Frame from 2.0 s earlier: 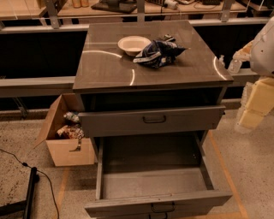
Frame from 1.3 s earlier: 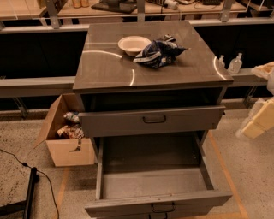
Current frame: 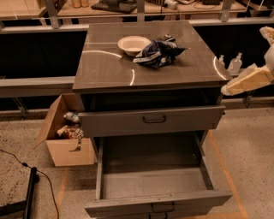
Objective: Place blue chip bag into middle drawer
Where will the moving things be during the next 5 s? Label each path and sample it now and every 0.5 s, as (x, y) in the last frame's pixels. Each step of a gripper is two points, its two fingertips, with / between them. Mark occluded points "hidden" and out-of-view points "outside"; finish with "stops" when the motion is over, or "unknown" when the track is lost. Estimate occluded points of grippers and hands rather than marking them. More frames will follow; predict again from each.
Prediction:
blue chip bag: (159, 54) (159, 54) (159, 54) (159, 54) (159, 54) (159, 54) (159, 54) (159, 54) (159, 54) (163, 54) (168, 53)
robot gripper: (223, 91)/(262, 30) (203, 84)/(246, 35) (196, 66)/(244, 27) (190, 49)/(241, 15) (181, 46)/(226, 14) (174, 49)/(214, 17) (169, 53)/(205, 22) (166, 54)/(199, 26) (164, 58)/(191, 33) (172, 54)/(192, 36) (179, 50)/(192, 39)

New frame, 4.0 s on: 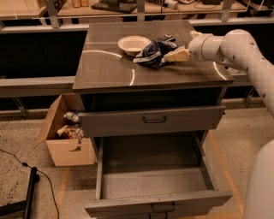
blue chip bag: (159, 54) (163, 54) (168, 53) (171, 54) (171, 61) (169, 67) (165, 85) (161, 110) (157, 136) (157, 147) (157, 154)
robot gripper: (164, 58)/(191, 33) (172, 54)/(192, 36) (179, 50)/(192, 39) (186, 49)/(194, 42) (187, 54)/(195, 47) (185, 60)/(193, 52) (183, 77)/(191, 70) (179, 102)/(187, 95) (175, 127)/(183, 120) (172, 141)/(179, 134) (169, 147)/(175, 142)

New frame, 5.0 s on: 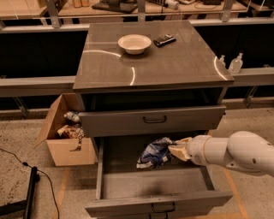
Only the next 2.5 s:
blue chip bag: (157, 154) (160, 162) (159, 165) (156, 165) (157, 176) (157, 176)
robot gripper: (169, 147)/(175, 142) (170, 156)/(176, 150) (168, 160)/(173, 154) (164, 161)/(170, 156) (156, 167)/(169, 156) (156, 166)/(182, 149)

